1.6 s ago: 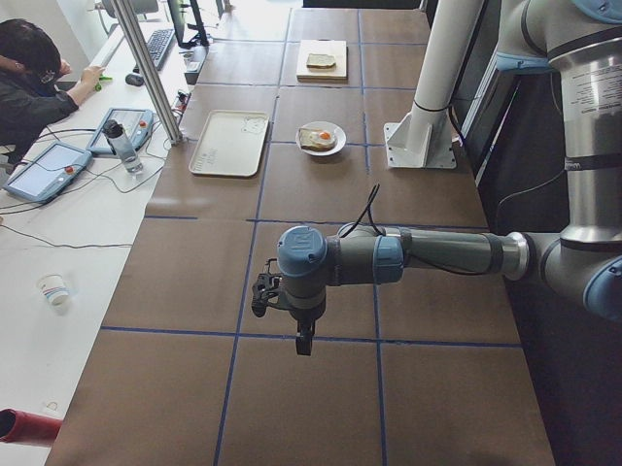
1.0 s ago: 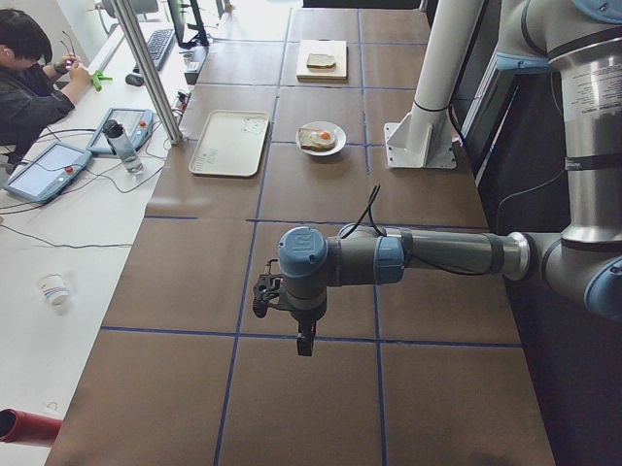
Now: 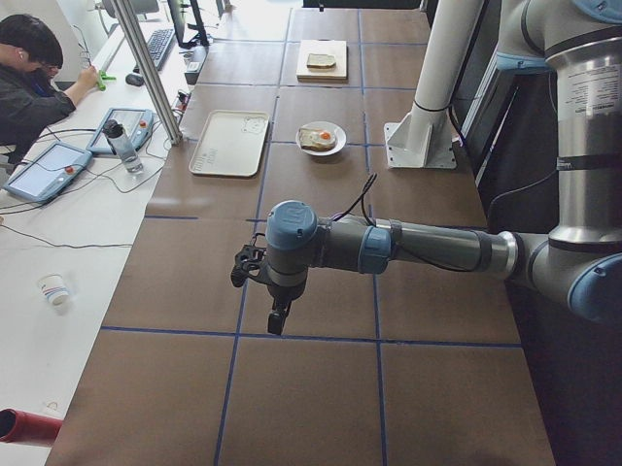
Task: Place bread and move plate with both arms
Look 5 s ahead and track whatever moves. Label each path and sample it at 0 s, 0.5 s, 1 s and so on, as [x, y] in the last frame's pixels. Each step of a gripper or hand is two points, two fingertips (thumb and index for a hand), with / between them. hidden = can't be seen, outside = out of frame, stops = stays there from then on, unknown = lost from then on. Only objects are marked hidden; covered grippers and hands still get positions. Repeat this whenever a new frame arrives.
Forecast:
plain bread slice: [321, 61] [321, 61] [321, 61] [321, 61] [321, 61] [321, 61] [321, 61] [321, 60] [319, 62] [310, 73] [311, 105]
robot's right gripper: [321, 14]/[321, 8] [319, 30]/[320, 25] [321, 46]/[322, 42] [324, 55]/[326, 51] [326, 59]/[328, 56] [326, 60]/[327, 58] [327, 60]/[327, 60] [328, 57]/[328, 57] [322, 52]/[322, 52] [310, 74]/[310, 74] [311, 105]/[311, 105]

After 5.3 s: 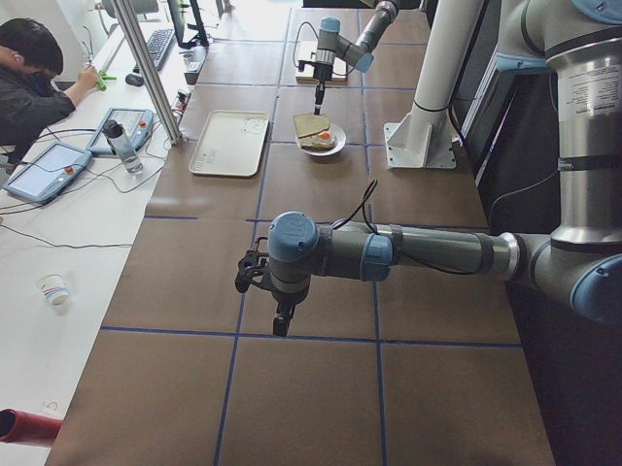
hand on the left: outside [61, 70]/[67, 75] [62, 78]/[68, 82] [64, 90]/[69, 93] [63, 87]/[68, 92] [63, 84]/[68, 91] [65, 81]/[66, 90] outside outside outside outside
hand on the right: [88, 67]/[93, 65] [80, 59]/[84, 57] [56, 48]/[59, 44] [24, 35]/[26, 29] [14, 36]/[15, 30] [14, 36]/[17, 29] [30, 38]/[35, 28] [46, 49]/[53, 41] [64, 65]/[70, 60] [75, 76]/[81, 73] [76, 80]/[83, 77]
robot's left gripper: [283, 329]/[294, 294] [284, 329]/[294, 294] [284, 330]/[294, 295] [282, 326]/[292, 292] [271, 311]/[284, 278] [267, 288]/[280, 257] [280, 241]/[288, 213] [299, 194]/[300, 168] [325, 159]/[323, 136] [330, 155]/[326, 133] [326, 158]/[322, 140]
robot's right gripper: [316, 115]/[316, 115] [322, 124]/[322, 124] [322, 126]/[322, 126] [315, 122]/[316, 120] [297, 100]/[300, 95] [286, 67]/[286, 59] [301, 35]/[297, 27] [318, 12]/[313, 5] [324, 4]/outside stops

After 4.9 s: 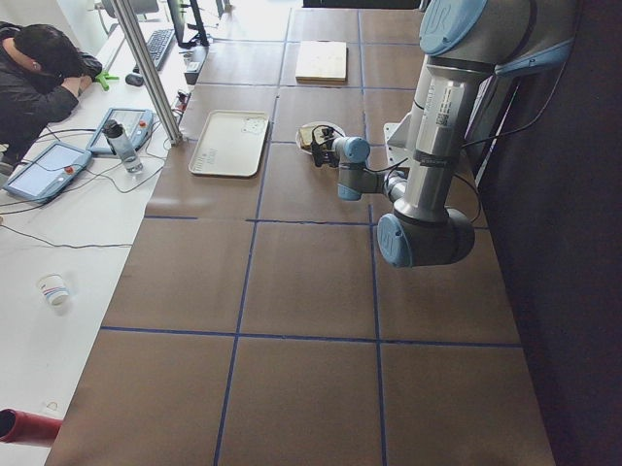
plain bread slice: [317, 135] [317, 135] [316, 133] [316, 132] [316, 131] [316, 130] [316, 129] [286, 128] [257, 127] [231, 127] [228, 132]
white round plate: [321, 139] [321, 139] [321, 137] [321, 136] [321, 135] [321, 134] [321, 133] [291, 132] [262, 131] [237, 131] [233, 135]
toast with fried egg: [317, 139] [317, 139] [316, 137] [316, 136] [316, 135] [316, 134] [316, 133] [287, 132] [257, 132] [232, 132] [229, 136]
robot's left gripper: [326, 157]/[322, 137] [325, 160]/[322, 146] [324, 154]/[323, 147] [325, 154]/[323, 148] [328, 151]/[326, 145] [329, 152]/[328, 148] [329, 142]/[329, 141] [321, 133]/[320, 132] [281, 133]/[280, 132] [249, 137]/[249, 136] [246, 141]/[244, 136]

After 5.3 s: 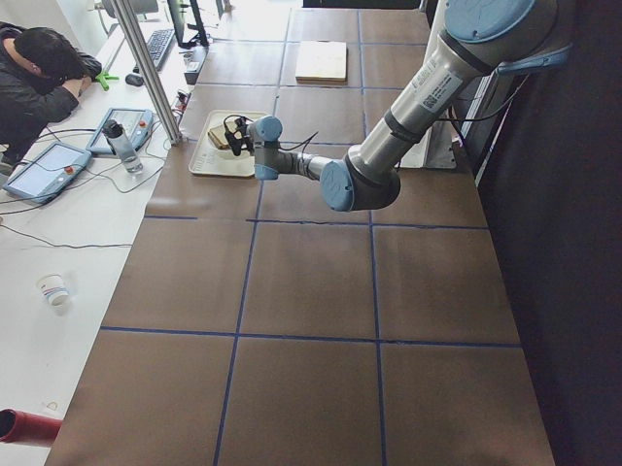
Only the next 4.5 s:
robot's left gripper: [246, 147]/[239, 131] [257, 157]/[253, 136] [260, 177]/[266, 159] [249, 224]/[263, 206] [258, 297]/[271, 269] [291, 340]/[298, 308] stops

